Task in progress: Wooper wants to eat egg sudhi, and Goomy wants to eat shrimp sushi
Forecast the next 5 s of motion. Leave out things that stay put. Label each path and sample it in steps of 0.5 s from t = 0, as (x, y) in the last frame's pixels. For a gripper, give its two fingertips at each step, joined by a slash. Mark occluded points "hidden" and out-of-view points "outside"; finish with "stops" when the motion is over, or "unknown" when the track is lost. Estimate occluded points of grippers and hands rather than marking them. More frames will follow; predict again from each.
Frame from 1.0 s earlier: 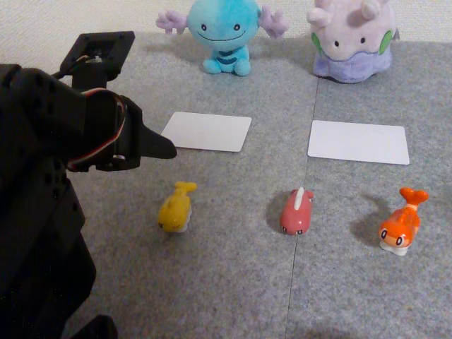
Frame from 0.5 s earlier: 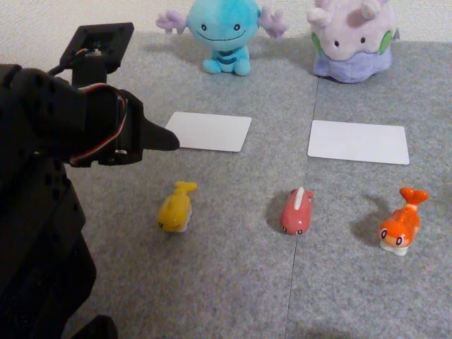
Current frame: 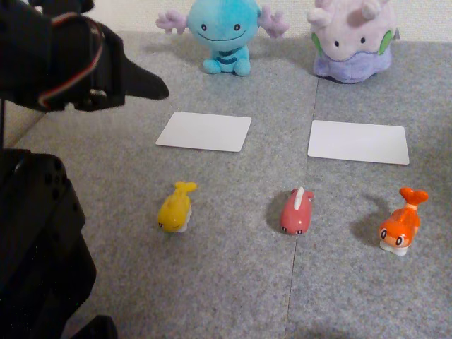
yellow fish-shaped sushi toy: (177, 208) (177, 208) (177, 208) (176, 209) (174, 209) (174, 194) (193, 123) (210, 124) (201, 120) stops
gripper: (109, 103)/(145, 99) (134, 172)/(171, 165) (153, 214)/(191, 209) (162, 232)/(195, 229) (170, 228)/(176, 227) (178, 184)/(184, 184) (190, 111)/(195, 111) (209, 128)/(214, 128) (200, 137)/(210, 137) (196, 135)/(232, 134) (211, 56)/(255, 53)

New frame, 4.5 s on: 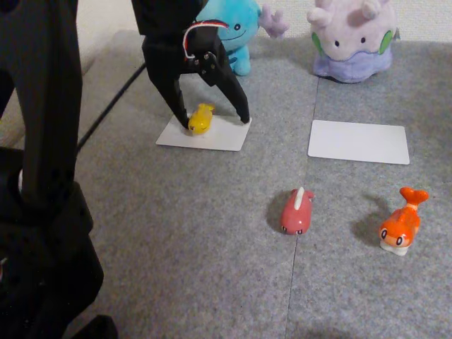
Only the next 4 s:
orange fish-shaped sushi toy: (402, 222) (402, 222) (402, 222) (391, 224) (381, 226) (365, 187) (345, 121) (352, 121) (360, 128)
gripper: (196, 135)/(232, 134) (211, 56)/(255, 53) (394, 122)/outside (371, 229)/(424, 247) (379, 235)/(386, 237) (346, 186)/(352, 188) (344, 108)/(350, 108) (356, 125)/(362, 125) (361, 123)/(377, 122)

